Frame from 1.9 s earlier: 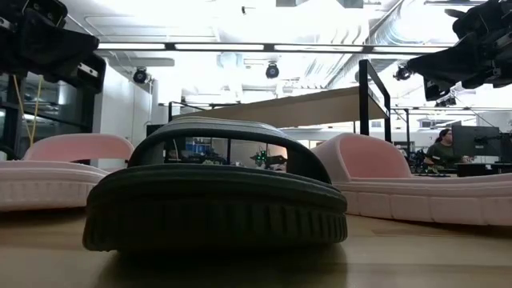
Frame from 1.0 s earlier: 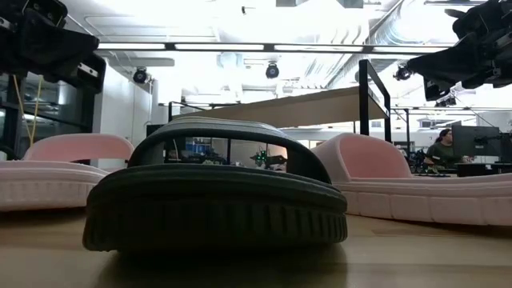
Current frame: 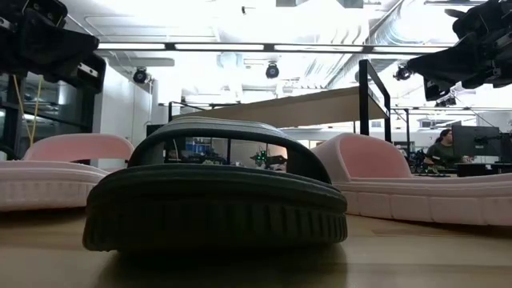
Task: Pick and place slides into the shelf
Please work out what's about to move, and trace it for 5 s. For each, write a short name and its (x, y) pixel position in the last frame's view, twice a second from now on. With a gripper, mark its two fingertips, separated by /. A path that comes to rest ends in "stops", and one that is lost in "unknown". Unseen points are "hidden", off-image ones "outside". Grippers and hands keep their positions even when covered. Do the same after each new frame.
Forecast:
robot's left gripper: (95, 42)/(95, 42) (97, 43)/(96, 43) (98, 43)/(98, 43) (104, 44)/(104, 44) (104, 44)/(104, 44) (109, 22)/(109, 22) outside outside outside outside outside
robot's right gripper: (407, 66)/(407, 66) (407, 65)/(407, 65) (407, 64)/(407, 64) (406, 57)/(406, 57) (413, 58)/(413, 58) (409, 52)/(409, 52) outside outside outside outside outside

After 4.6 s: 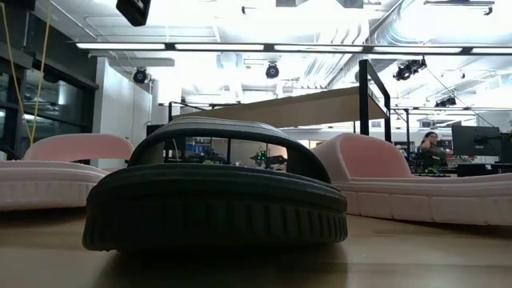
pink slide sandal: (416, 182) (416, 182) (415, 182) (413, 182) (411, 182) (405, 181) (400, 176) (397, 168) (388, 135) (363, 81) (341, 64)
robot's right gripper: outside (375, 12)/(375, 12) (384, 77)/(380, 74) (385, 116)/(372, 105) (387, 174)/(375, 160) (354, 166)/(347, 154) (350, 166)/(346, 159) (350, 163)/(349, 162) (344, 128)/(344, 128) (325, 79)/(325, 79) (310, 66)/(310, 66)

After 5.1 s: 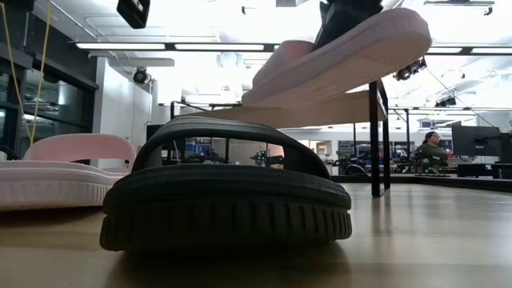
pink slide sandal: (337, 62) (310, 69) (284, 56) (277, 55) (293, 71) (312, 78) (314, 82) (300, 79) (270, 40) (241, 2) (234, 0)
robot's left gripper: outside outside outside outside outside outside outside outside outside (178, 5)/outside (183, 6)/(179, 18)
robot's right gripper: (309, 67)/(309, 67) (299, 66)/(299, 66) (281, 52)/(281, 52) (283, 52)/(283, 52) (300, 67)/(300, 67) (335, 73)/(335, 73) (321, 81)/(321, 81) (305, 76)/(305, 76) (276, 44)/(276, 44) outside outside

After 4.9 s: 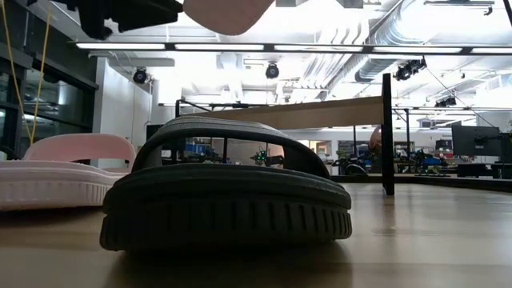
robot's left gripper: (182, 7)/(177, 16) outside/(182, 5) outside outside outside outside outside outside outside outside outside
robot's right gripper: outside outside (253, 4)/(253, 4) (243, 7)/(243, 7) (247, 10)/(247, 10) (239, 2)/(239, 2) (238, 1)/(238, 2) (242, 7)/(242, 7) (241, 5)/(241, 5) (241, 5)/(241, 5) outside/(242, 1)

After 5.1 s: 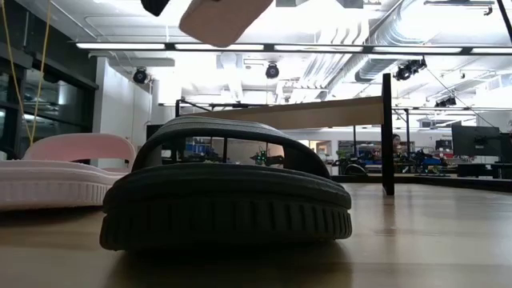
pink slide sandal: (230, 6) (230, 17) (227, 22) (225, 27) (220, 28) (224, 37) (228, 46) (234, 62) (239, 77) (235, 79) (232, 82)
robot's left gripper: outside (221, 0)/(221, 3) (212, 3)/(211, 5) (212, 13)/(210, 14) (206, 19)/(204, 20) (212, 32)/(210, 33) (215, 42)/(213, 43) (220, 55)/(218, 56) (228, 73)/(227, 74) (226, 81)/(224, 82) (221, 86)/(218, 88)

